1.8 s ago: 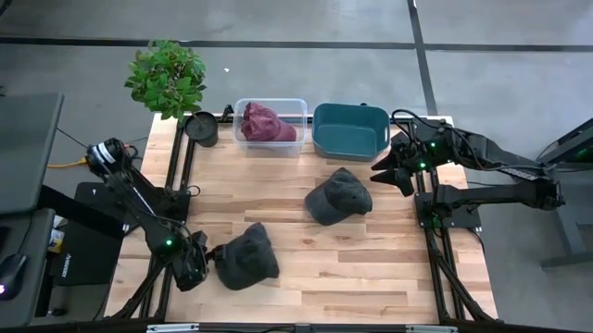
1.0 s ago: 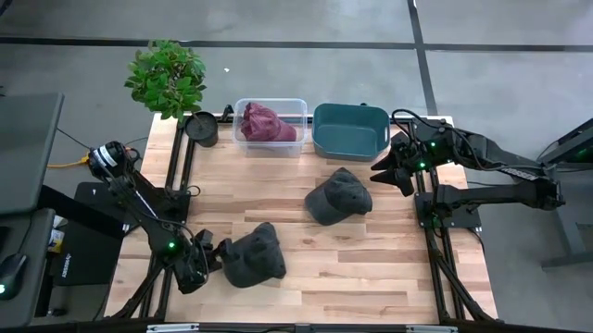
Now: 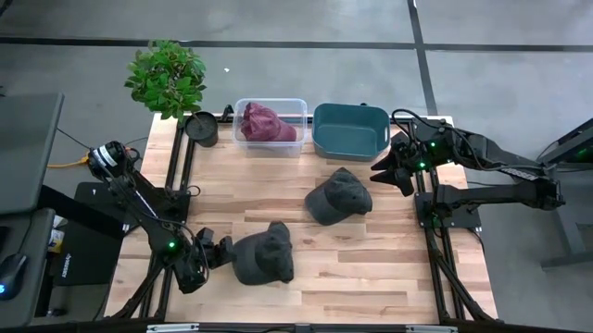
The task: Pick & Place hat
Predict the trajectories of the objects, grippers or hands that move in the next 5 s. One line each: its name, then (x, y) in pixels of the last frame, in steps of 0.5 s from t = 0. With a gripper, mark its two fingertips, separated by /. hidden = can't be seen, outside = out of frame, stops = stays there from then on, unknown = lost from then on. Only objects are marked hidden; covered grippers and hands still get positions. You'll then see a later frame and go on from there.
dark gray baseball cap: (263, 256) (268, 256) (272, 254) (279, 238) (290, 213) (300, 189) (304, 170) stops
robot's left gripper: (234, 258)/(234, 258) (239, 256)/(239, 256) (246, 249)/(246, 249) (256, 241)/(256, 241) (266, 228)/(266, 228) (268, 194)/(268, 194) (272, 169)/(272, 169) (270, 165)/(270, 165) stops
robot's right gripper: (369, 180)/(370, 170) (370, 180)/(370, 172) (370, 183)/(371, 175) (371, 183)/(371, 176) (370, 180)/(372, 173) (365, 171)/(365, 165) (353, 167)/(352, 159) (347, 171)/(343, 158) (341, 166)/(335, 153) (334, 170)/(325, 158) (333, 171)/(324, 162)

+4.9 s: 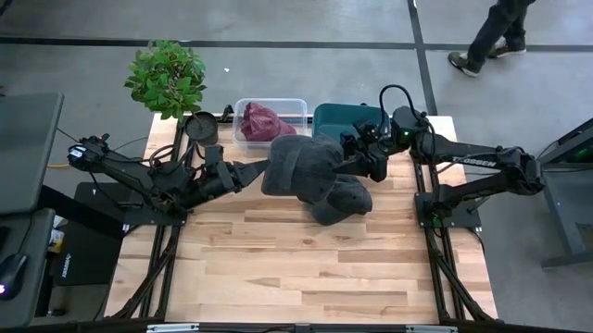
dark gray baseball cap: (302, 168) (302, 169) (303, 170) (308, 173) (317, 178) (325, 159) (335, 134) (339, 118) (340, 120) (341, 125) (341, 130)
robot's left gripper: (269, 162)/(269, 162) (269, 161)/(269, 161) (269, 162)/(269, 162) (270, 165)/(271, 165) (256, 148)/(261, 148) (244, 142)/(251, 141) (245, 153)/(255, 151) (244, 146)/(256, 146) (246, 148)/(257, 149) (249, 150)/(259, 151) (251, 151)/(260, 152)
robot's right gripper: (334, 171)/(324, 161) (331, 169)/(326, 164) (329, 167)/(329, 167) (330, 168)/(330, 168) (329, 172)/(329, 172) (333, 149)/(333, 149) (342, 121)/(342, 121) (342, 106)/(342, 106) (337, 108)/(337, 108) (339, 113)/(339, 113) (335, 119)/(335, 119)

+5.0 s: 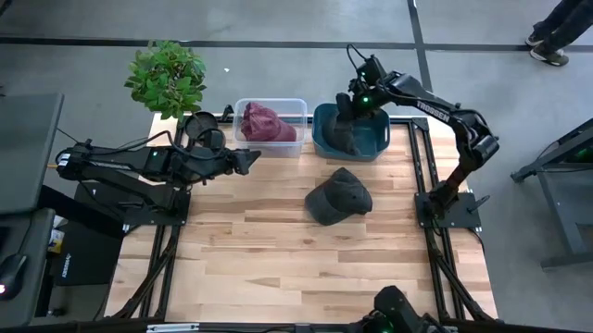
robot's right gripper: (335, 119)/(335, 119) (337, 114)/(337, 114) (341, 113)/(344, 113) (343, 107)/(351, 107) (358, 105)/(361, 105) (352, 132)/(352, 132) (349, 155)/(349, 155) (352, 151)/(352, 151) (359, 148)/(359, 148) (349, 122)/(349, 122) (345, 123)/(345, 123)

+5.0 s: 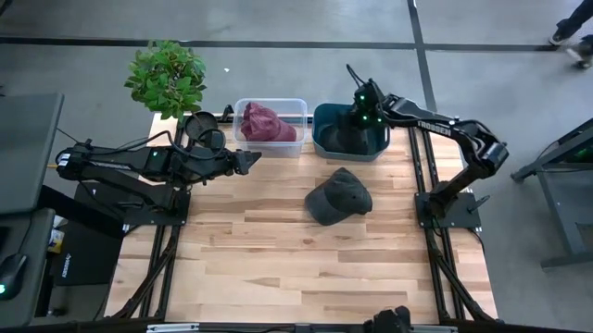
robot's left gripper: (252, 153)/(261, 153) (252, 153)/(261, 154) (251, 154)/(261, 154) (267, 169)/(276, 170) (285, 195)/(296, 189) (305, 221)/(315, 212) (313, 219)/(322, 210) (313, 208)/(324, 200) (316, 211)/(326, 205) (324, 205)/(326, 203) (332, 204)/(332, 204)
robot's right gripper: (345, 123)/(345, 123) (354, 127)/(354, 127) (355, 126)/(355, 126) (375, 151)/(375, 151) (393, 157)/(393, 157) (403, 161)/(403, 161) (404, 164)/(404, 164) stops

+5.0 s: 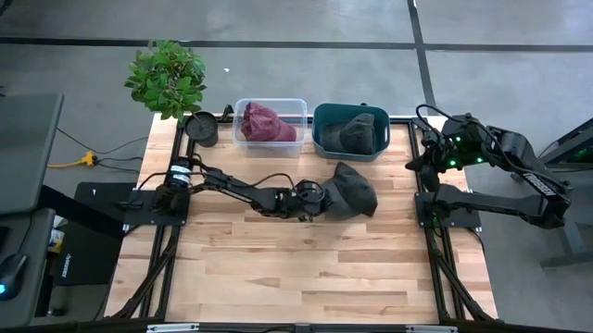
dark gray baseball cap: (347, 192) (347, 190) (344, 188) (341, 186) (343, 164) (337, 152) (331, 140) (333, 140) (336, 142) (339, 139) (342, 136)
robot's left gripper: (332, 204)/(332, 204) (332, 197)/(332, 197) (331, 195)/(331, 195) (325, 189)/(325, 189) (324, 170)/(324, 170) (313, 149)/(313, 149) stops
robot's right gripper: (403, 168)/(403, 168) (403, 168)/(403, 168) (401, 167)/(401, 167) (396, 168)/(397, 163) (382, 164)/(384, 154) (366, 148)/(369, 140) (358, 142)/(361, 135) (359, 142)/(363, 135) (352, 140)/(350, 134) (372, 139)/(361, 135) (391, 143)/(376, 136)

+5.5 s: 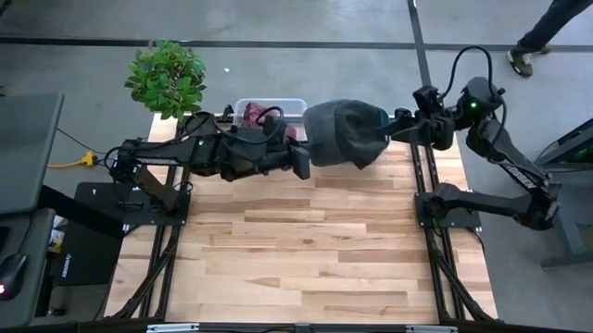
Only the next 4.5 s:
dark gray baseball cap: (345, 133) (343, 127) (341, 121) (341, 117) (345, 121) (349, 126) (352, 126) (353, 135) stops
robot's left gripper: (321, 143)/(321, 143) (301, 117)/(301, 117) (310, 123)/(310, 123) (320, 131)/(320, 131) (318, 131)/(318, 131) (323, 136)/(323, 136) (329, 137)/(329, 137) (327, 137)/(330, 138) (322, 135)/(336, 144) (308, 136)/(327, 147)
robot's right gripper: (393, 138)/(378, 132) (379, 122)/(373, 119) (366, 114)/(358, 110) (369, 115)/(358, 111) (376, 128)/(362, 123) (385, 130)/(370, 125) (380, 130)/(375, 127) (379, 130)/(378, 130) (378, 130)/(377, 130) (378, 124)/(377, 124)

